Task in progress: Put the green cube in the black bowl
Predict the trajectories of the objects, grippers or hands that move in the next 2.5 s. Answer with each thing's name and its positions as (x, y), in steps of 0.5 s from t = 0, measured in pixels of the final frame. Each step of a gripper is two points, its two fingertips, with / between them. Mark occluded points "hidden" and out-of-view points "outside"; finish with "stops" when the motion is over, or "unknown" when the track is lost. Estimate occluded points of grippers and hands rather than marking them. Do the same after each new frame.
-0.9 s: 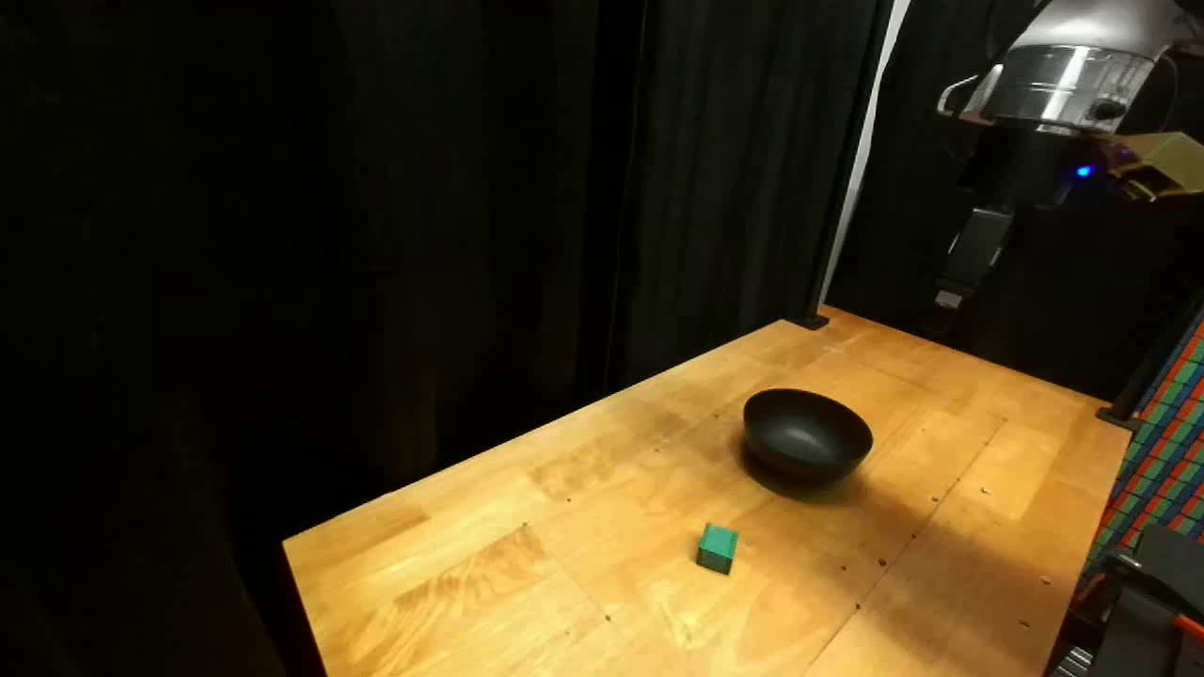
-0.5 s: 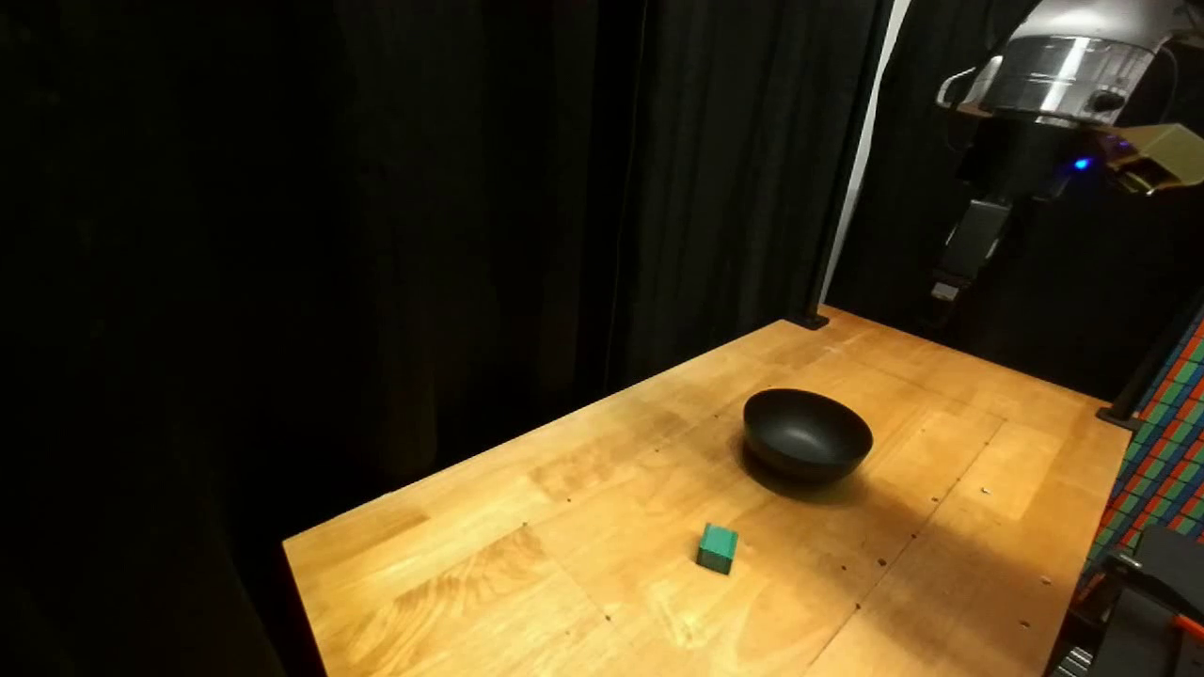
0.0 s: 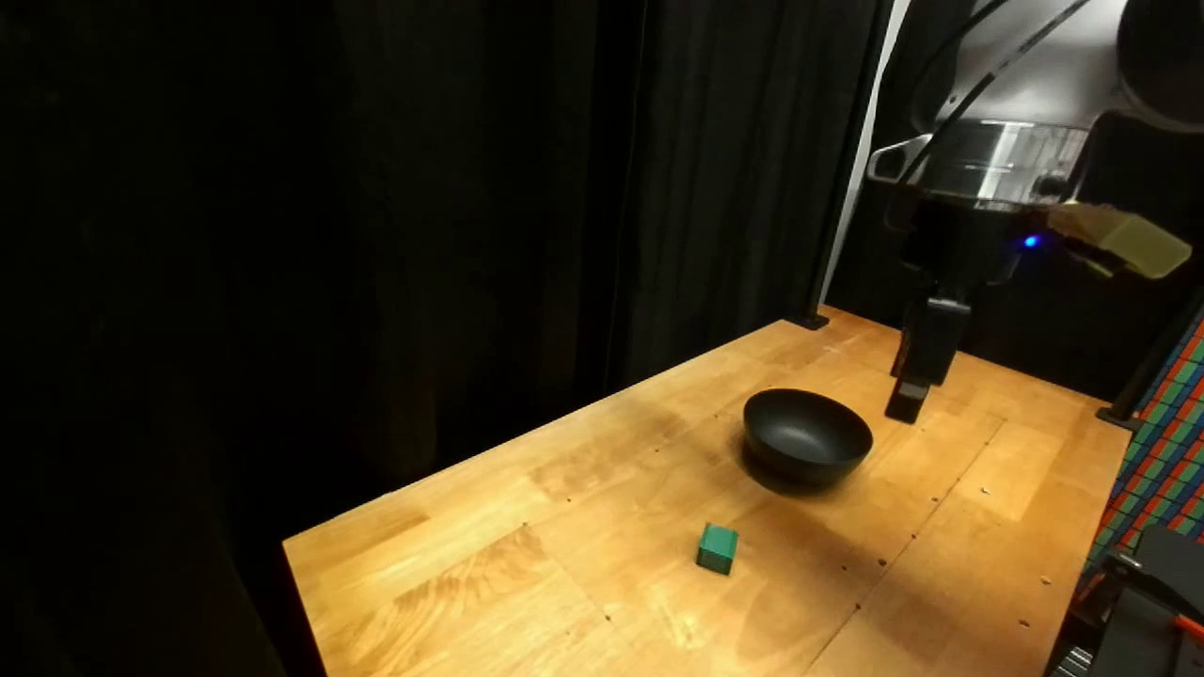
green cube: (717, 549) (717, 549) hidden hidden (734, 511) (762, 448)
gripper: (902, 377)/(900, 416) (800, 480)/(793, 544) (736, 513)/(722, 578) (721, 532)/(706, 586) (733, 519)/(724, 547) (795, 400)/(784, 420)

